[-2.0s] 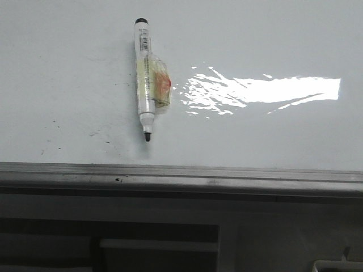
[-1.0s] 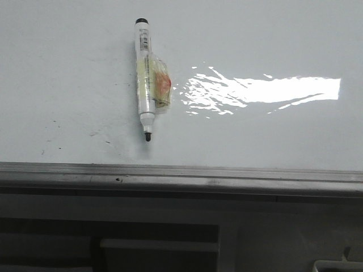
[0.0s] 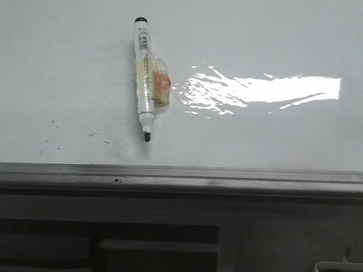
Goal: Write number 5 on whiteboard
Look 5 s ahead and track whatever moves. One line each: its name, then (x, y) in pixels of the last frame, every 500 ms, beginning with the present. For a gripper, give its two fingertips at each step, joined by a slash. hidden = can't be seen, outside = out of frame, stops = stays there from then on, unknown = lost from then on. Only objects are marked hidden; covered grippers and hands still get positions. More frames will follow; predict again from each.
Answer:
white marker with taped red magnet: (147, 80) (147, 80) (147, 80) (147, 80) (154, 84) (153, 84) (153, 84) (153, 84) (153, 83) (152, 81) (154, 83)
left gripper: outside outside (54, 84)/(31, 95) (149, 110)/(109, 119) (163, 99)/(126, 111) (177, 95)/(130, 115) (177, 97)/(132, 127) (179, 92)/(135, 130) (184, 78)/(141, 119) (188, 64)/(147, 109) (219, 86)/(175, 131)

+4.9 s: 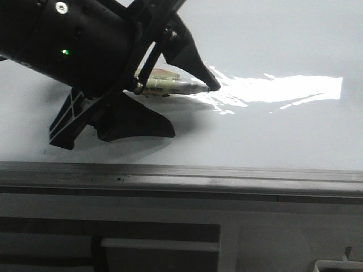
white marker with taped red magnet: (154, 83) (155, 82) (153, 76) (148, 57) (156, 40) (156, 67) (149, 119) (138, 128) (128, 138) (123, 134) (134, 96)
left gripper: (218, 88)/(174, 133) (224, 71)/(181, 119) (219, 64)/(183, 108) (197, 70)/(181, 90) (188, 68)/(171, 83) (169, 134)/(150, 141) (137, 217)/(123, 219) (121, 213)/(114, 206) (105, 208)/(104, 193) (98, 195)/(102, 174) (112, 160)/(117, 140)

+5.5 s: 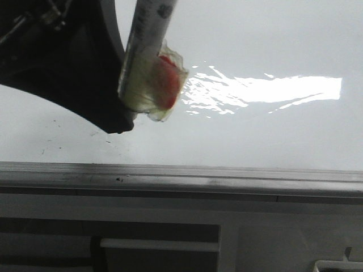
white marker with taped red magnet: (145, 61) (163, 64) (169, 59) (175, 55) (178, 53) (173, 64) (179, 53) (209, 19) (252, 3) (257, 3) (253, 6)
left gripper: (125, 127)/(130, 108) (145, 130)/(150, 110) (150, 128)/(155, 108) (156, 125)/(159, 105) (158, 126)/(162, 103) (150, 144)/(153, 100) (139, 99)/(135, 60) (129, 17)/(116, 0) outside outside outside
right gripper: outside outside outside outside (146, 31)/(198, 21) (155, 31)/(193, 26) (175, 19)/(200, 17) (196, 0)/(216, 0) outside outside outside

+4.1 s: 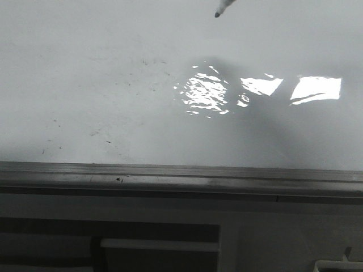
white marker with taped red magnet: (261, 0) (257, 3) (252, 7) (255, 12) (269, 19) (281, 30) (285, 54) (276, 15) (267, 8) (265, 1) (258, 4)
right gripper: outside outside outside (251, 7)/(269, 2) (268, 12)/(282, 5) (283, 21)/(293, 13) (288, 46)/(296, 34) (284, 3)/(292, 0) (276, 0)/(284, 0) outside outside

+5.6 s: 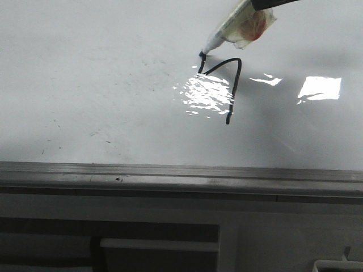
white marker with taped red magnet: (250, 9) (265, 18) (302, 1) (287, 11) (254, 60) (240, 62) (219, 35) (206, 37) (141, 37) (118, 13) (125, 31)
left gripper: outside outside outside outside (178, 49)/(141, 35) (250, 101)/(201, 85) (234, 107)/(190, 85) (223, 105)/(181, 88) (166, 88)/(140, 89) (145, 52)/(125, 60) (151, 70)/(132, 77)
right gripper: (252, 1)/(267, 0) (275, 10)/(284, 0) (319, 0)/(326, 0) outside (283, 42)/(287, 19) (274, 46)/(277, 20) (268, 9)/(273, 0) (271, 12)/(275, 0) outside outside outside

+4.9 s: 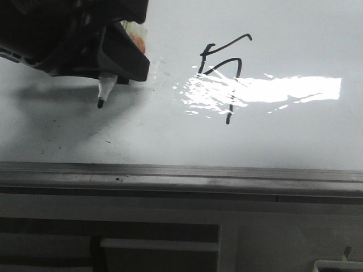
white marker with taped red magnet: (121, 32) (140, 30) (147, 49) (149, 92) (149, 100) stops
left gripper: (147, 71)/(128, 78) (167, 65)/(148, 73) (174, 59)/(139, 67) (187, 39)/(139, 56) outside outside outside outside outside outside outside

